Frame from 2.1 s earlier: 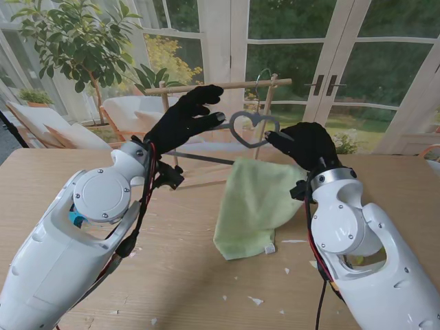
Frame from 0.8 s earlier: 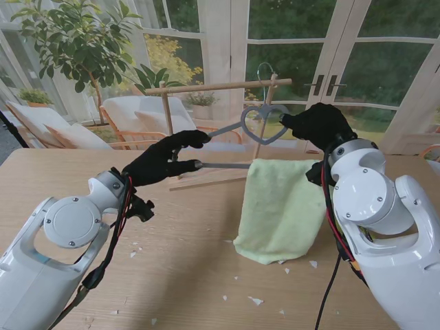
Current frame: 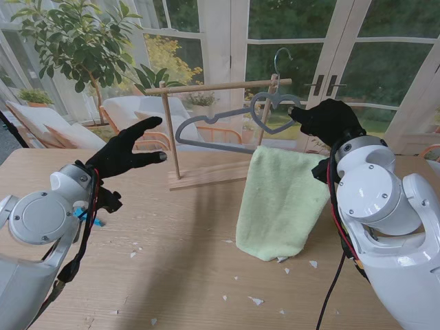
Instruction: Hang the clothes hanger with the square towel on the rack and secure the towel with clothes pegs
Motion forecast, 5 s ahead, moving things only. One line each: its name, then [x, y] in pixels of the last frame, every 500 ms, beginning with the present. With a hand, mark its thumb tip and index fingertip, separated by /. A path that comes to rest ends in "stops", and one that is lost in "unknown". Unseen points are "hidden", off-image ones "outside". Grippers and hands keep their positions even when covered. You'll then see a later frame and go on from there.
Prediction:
grey heart clothes hanger: [272, 117] [271, 112] [267, 112] [263, 112] [261, 113] [263, 113] [265, 113] [267, 113] [268, 109] [270, 109] [269, 117]
light green square towel: [281, 201] [276, 195] [274, 196] [272, 196] [270, 197] [264, 197] [257, 197] [250, 197] [241, 187] [257, 190] [259, 197]
left robot hand: [164, 157]/[160, 120] [171, 188]/[167, 157] [201, 189]/[202, 158] [233, 190]/[239, 159] [241, 191]/[237, 167] [235, 182]/[231, 164] [230, 172]/[225, 160] [224, 162]/[219, 157] [205, 157]/[203, 153] [192, 161]/[189, 144] [172, 152]/[169, 125]
right robot hand: [291, 111]/[302, 111] [289, 106]/[300, 107] [285, 106]/[297, 107] [280, 106]/[293, 107] [279, 107]/[291, 108] [281, 107]/[294, 108] [284, 107]/[296, 108] [286, 107]/[298, 108] [287, 104]/[300, 105] [290, 103]/[302, 104] [288, 111]/[300, 111]

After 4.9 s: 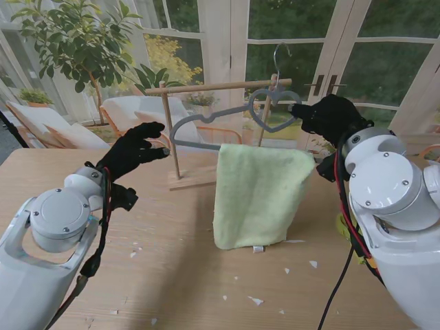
grey heart clothes hanger: [272, 115] [260, 124] [252, 129] [244, 133] [240, 131] [238, 132] [237, 131] [236, 130] [233, 130] [232, 121] [231, 110]
light green square towel: [260, 195] [256, 206] [254, 210] [249, 212] [244, 210] [244, 211] [245, 210] [244, 208] [242, 208] [240, 201] [238, 191]
left robot hand: [167, 152]/[163, 127] [194, 153]/[195, 117] [218, 155]/[220, 124] [228, 150]/[221, 124] [228, 144]/[220, 124] [225, 147]/[217, 126] [228, 135]/[216, 127] [227, 130]/[215, 127] [223, 130]/[211, 128] [221, 122]/[208, 120] [219, 110]/[206, 108]
right robot hand: [291, 109]/[303, 109] [278, 120]/[289, 119] [270, 124]/[281, 123] [261, 127]/[273, 126] [254, 129]/[268, 128] [253, 127]/[267, 126] [254, 125]/[266, 120] [262, 123]/[268, 110] [287, 115]/[290, 93] [296, 144]/[296, 119] [292, 180]/[291, 151]

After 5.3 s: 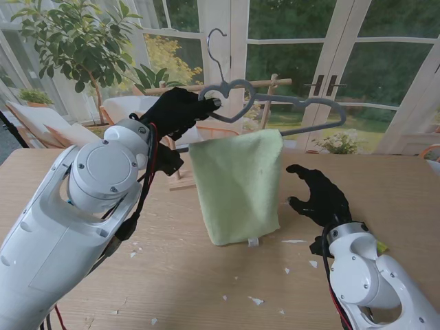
grey heart clothes hanger: [231, 103] [230, 102] [229, 102] [229, 102] [227, 107] [224, 111] [223, 109] [223, 106] stops
left robot hand: [219, 103]/[205, 101] [217, 102]/[203, 99] [217, 102]/[203, 99] [217, 102]/[203, 99] [215, 106]/[202, 103] [213, 109]/[200, 106] [211, 107]/[198, 104] stops
right robot hand: [289, 200]/[288, 169] [283, 203]/[283, 172] [267, 206]/[277, 180] [261, 202]/[273, 186] [263, 192]/[273, 181] [264, 184]/[273, 173] [265, 181]/[273, 171] [269, 191]/[277, 177] [271, 197]/[280, 170] [266, 198]/[275, 174] [259, 197]/[269, 181]

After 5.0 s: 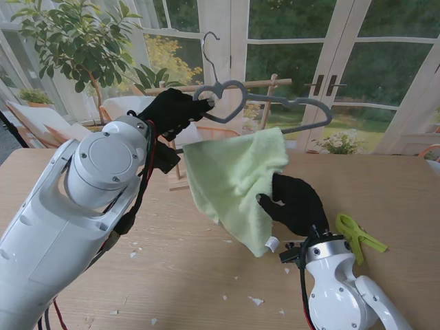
grey heart clothes hanger: [223, 105] [225, 114] [227, 106] [226, 103] [229, 112] [233, 125] [227, 113] [224, 109] [228, 115] [233, 121] [241, 124]
light green square towel: [236, 185] [242, 187] [244, 184] [242, 179] [240, 189] [242, 190] [242, 188] [239, 184] [240, 189] [241, 194] [247, 198]
left robot hand: [211, 104]/[199, 101] [214, 113]/[202, 109] [214, 104]/[201, 102] [213, 102]/[200, 100] [216, 109]/[203, 106] [223, 123]/[210, 119] [215, 111]/[202, 108] [212, 108]/[199, 105] [217, 114]/[204, 110] [222, 119]/[210, 115] [230, 122]/[218, 117]
right robot hand: [258, 197]/[269, 181] [271, 170]/[282, 156] [267, 188]/[277, 174] [264, 196]/[283, 172] [263, 179]/[282, 166] [267, 160]/[284, 145] [272, 172]/[288, 157] [278, 180]/[290, 156] [277, 158]/[287, 130] [276, 137]/[284, 105] [263, 128]/[271, 108]

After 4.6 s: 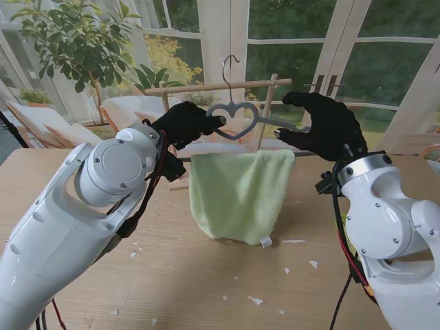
grey heart clothes hanger: [234, 122] [243, 124] [249, 123] [254, 119] [258, 116] [263, 112] [266, 108] [263, 107] [258, 107] [254, 104] [254, 97]
light green square towel: [241, 195] [249, 198] [254, 197] [256, 194] [259, 191] [262, 188] [262, 185] [260, 185] [256, 186] [253, 185] [251, 180]
left robot hand: [223, 120]/[211, 116] [233, 122]/[220, 118] [229, 120]/[216, 112] [217, 116]/[205, 102] [205, 111]/[194, 91] [179, 130]/[172, 102] [170, 186]/[168, 165] [185, 193]/[185, 168] [203, 192]/[204, 167] [210, 191]/[209, 176] [204, 193]/[205, 178]
right robot hand: [276, 133]/[284, 100] [259, 127]/[267, 111] [257, 121]/[265, 113] [264, 115]/[274, 110] [271, 109]/[282, 106] [277, 105]/[288, 103] [281, 102]/[292, 100] [278, 100]/[290, 99] [273, 99]/[285, 98] [268, 97]/[281, 95] [270, 89]/[283, 88]

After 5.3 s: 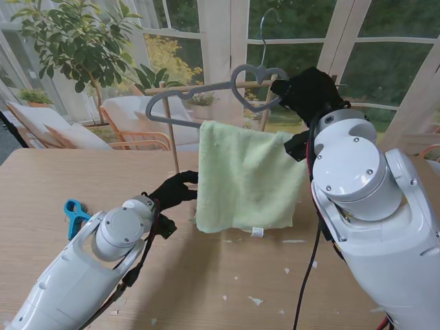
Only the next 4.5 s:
grey heart clothes hanger: [256, 93] [261, 97] [264, 101] [264, 104] [264, 107] stops
light green square towel: [250, 178] [254, 177] [257, 181] [257, 183] stops
blue clothes peg: [80, 219] [80, 219] [80, 219] [82, 219] [85, 219] [89, 216] [92, 216] [93, 217] stops
left robot hand: [201, 194]/[203, 177] [161, 191]/[160, 173] [106, 196]/[102, 180] [91, 204]/[87, 190] [86, 214]/[84, 200] [86, 217]/[90, 203] [87, 221]/[93, 204] [88, 228]/[90, 207] [88, 235]/[88, 209] [87, 237]/[80, 209]
right robot hand: [273, 86]/[285, 85] [277, 90]/[289, 89] [281, 95]/[293, 93] [280, 98]/[293, 97] [279, 101]/[291, 99] [278, 101]/[290, 100] [278, 101]/[291, 100] stops

